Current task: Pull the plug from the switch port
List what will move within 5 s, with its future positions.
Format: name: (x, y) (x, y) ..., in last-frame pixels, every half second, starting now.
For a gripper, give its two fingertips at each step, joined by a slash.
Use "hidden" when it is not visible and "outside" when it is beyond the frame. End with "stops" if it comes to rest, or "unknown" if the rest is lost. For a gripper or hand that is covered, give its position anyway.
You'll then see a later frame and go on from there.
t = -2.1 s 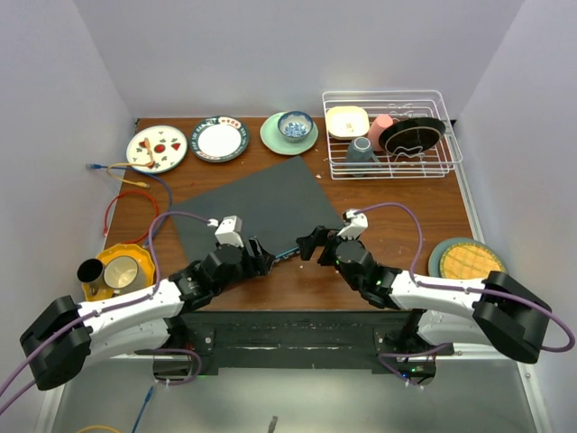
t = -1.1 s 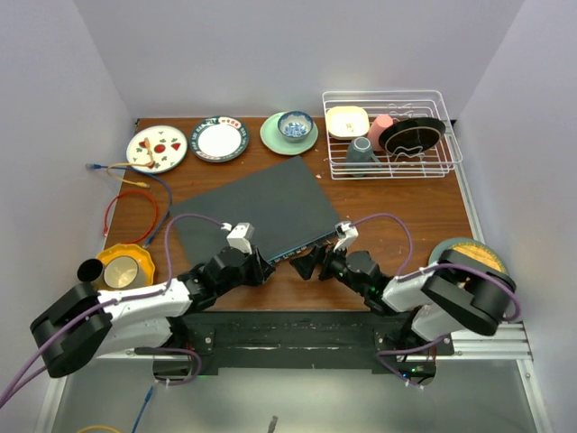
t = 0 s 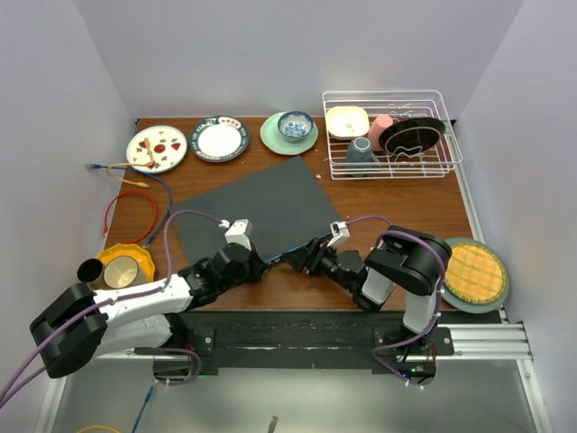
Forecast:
robot's left gripper: (266, 264)/(266, 264) (246, 245)/(249, 245) (213, 206)/(225, 201) (207, 192)/(216, 188) (210, 199)/(217, 196) (219, 194)/(224, 191) (237, 201)/(241, 199) (250, 209)/(254, 208) (250, 219)/(254, 218) (261, 234)/(266, 233) (266, 237)/(270, 236)
robot's right gripper: (282, 255)/(295, 256) (280, 258)/(293, 260) (284, 249)/(295, 248) (302, 233)/(305, 233) (319, 246)/(319, 246) (329, 240)/(329, 240) (329, 233)/(329, 233) (329, 228)/(329, 228) (321, 222)/(326, 223) (300, 240)/(308, 243) (291, 254)/(299, 258)

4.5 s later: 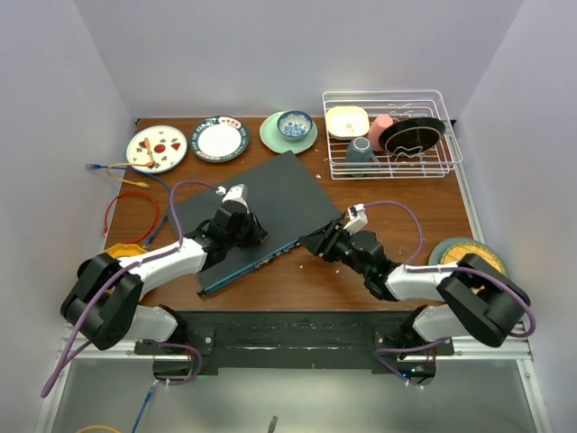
robot's right gripper: (300, 239)/(308, 242) (291, 252)/(298, 256) (291, 253)/(298, 259) (288, 247)/(294, 252) stops

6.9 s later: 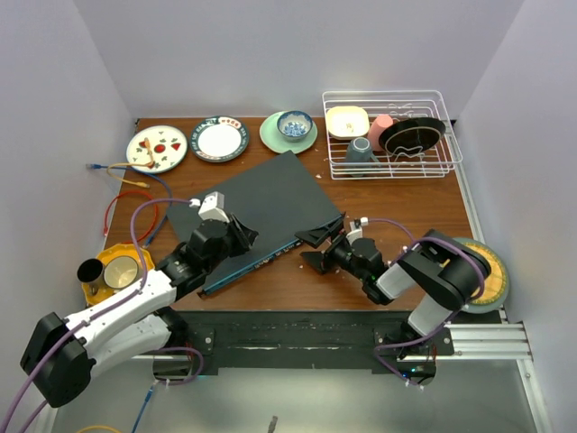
robot's right gripper: (296, 233)/(301, 252) (311, 239)/(316, 258) (309, 244)/(311, 250) (298, 244)/(300, 250) (292, 246)/(295, 252) (291, 245)/(293, 249) (290, 245)/(293, 252) (289, 245)/(293, 251) (290, 245)/(294, 251) (294, 242)/(298, 248) (293, 241)/(297, 247)

